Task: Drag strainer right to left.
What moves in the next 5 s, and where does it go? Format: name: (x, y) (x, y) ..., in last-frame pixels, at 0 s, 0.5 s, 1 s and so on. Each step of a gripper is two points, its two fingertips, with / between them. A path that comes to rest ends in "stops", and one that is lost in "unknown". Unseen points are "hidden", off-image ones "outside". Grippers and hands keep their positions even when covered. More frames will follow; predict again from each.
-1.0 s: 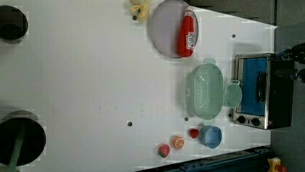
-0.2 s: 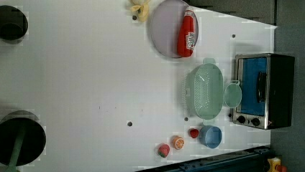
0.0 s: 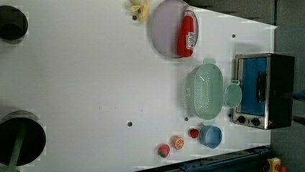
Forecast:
green oval strainer: (203, 91) (203, 91) (202, 92) (200, 93) (197, 95) (187, 96) (177, 97) (166, 95) (151, 90) (139, 87) (123, 88)
black two-finger gripper: (285, 95)/(291, 118) (221, 89)/(232, 109) (201, 86)/(208, 105) (193, 85)/(198, 104) (184, 84)/(188, 103) (173, 83)/(176, 104) (162, 82)/(165, 105) (150, 80)/(152, 103) (134, 72)/(135, 96) (119, 71)/(122, 95) (105, 75)/(107, 99)

